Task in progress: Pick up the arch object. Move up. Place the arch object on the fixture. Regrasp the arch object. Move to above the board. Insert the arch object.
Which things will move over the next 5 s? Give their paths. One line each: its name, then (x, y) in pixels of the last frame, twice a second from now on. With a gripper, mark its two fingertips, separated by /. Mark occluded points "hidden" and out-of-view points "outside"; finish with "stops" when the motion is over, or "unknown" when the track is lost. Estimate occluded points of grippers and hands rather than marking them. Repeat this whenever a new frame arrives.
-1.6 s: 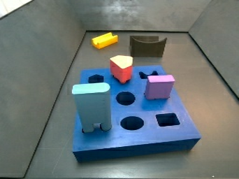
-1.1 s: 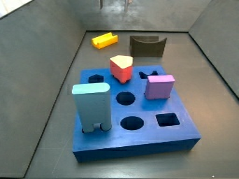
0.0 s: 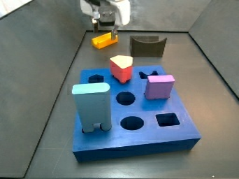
yellow arch block: (105, 40) (105, 40) (105, 41) (106, 41) (107, 40) (108, 37) (109, 29) (109, 18) (108, 6) (109, 1) (121, 3)
gripper: (113, 39)/(98, 33) (113, 40)/(99, 34) (115, 44)/(102, 38) (112, 44)/(106, 41) (115, 43)/(109, 40) (117, 41)/(111, 39) (117, 32)/(110, 30) (117, 21)/(111, 19) (117, 9)/(110, 8) outside (130, 3)/(120, 3)

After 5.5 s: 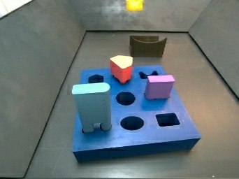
yellow arch block: (134, 4) (141, 0) (145, 0) (150, 0) (148, 19) (148, 35) (148, 41) stops
gripper: (141, 4)/(130, 5) (146, 2)/(135, 3) (151, 2)/(140, 2) (154, 5)/(144, 5) (152, 26)/(142, 26) (152, 41)/(142, 41) (159, 40)/(138, 39) (162, 24)/(139, 23) (165, 14)/(141, 12) (171, 2)/outside (170, 3)/outside

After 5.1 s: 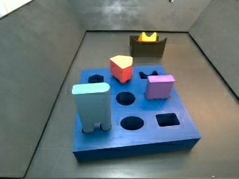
yellow arch block: (148, 41) (148, 41) (148, 41) (148, 41) (148, 41) (148, 41) (147, 41) (148, 38) (154, 25) (161, 10) (163, 0)
gripper: (170, 2)/outside (169, 1)/outside outside outside outside (161, 17)/(137, 17) (158, 31)/(136, 31) (154, 40)/(141, 40) (159, 28)/(149, 29) (168, 9)/(157, 9) outside

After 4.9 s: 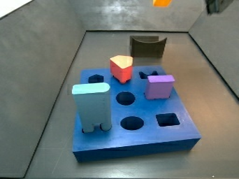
yellow arch block: (163, 0) hidden hidden hidden hidden hidden (137, 1) (153, 17) (161, 40) (160, 55) (158, 58)
gripper: outside outside outside outside outside outside outside (165, 5)/(147, 6) (171, 38)/(155, 40) (167, 52)/(153, 54) (162, 53)/(148, 55)

